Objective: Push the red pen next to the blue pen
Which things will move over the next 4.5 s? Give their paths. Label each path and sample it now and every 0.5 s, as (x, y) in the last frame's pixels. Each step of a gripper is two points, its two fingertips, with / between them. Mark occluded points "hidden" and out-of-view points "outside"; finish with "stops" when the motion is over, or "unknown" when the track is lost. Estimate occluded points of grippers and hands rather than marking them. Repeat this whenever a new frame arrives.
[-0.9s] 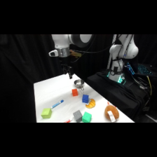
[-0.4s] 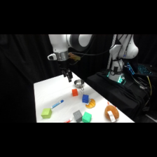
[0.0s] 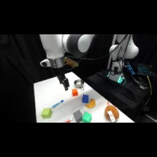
red pen: (67, 122) (67, 122) (67, 122) (67, 122) (67, 122) hidden hidden hidden hidden (59, 100)
blue pen: (57, 104) (57, 104) (57, 104) hidden hidden hidden hidden hidden hidden (54, 99)
black robot gripper: (66, 90)/(61, 84) (63, 107)/(58, 100) (62, 121)/(57, 112) outside outside outside outside outside outside (52, 103)/(49, 102)

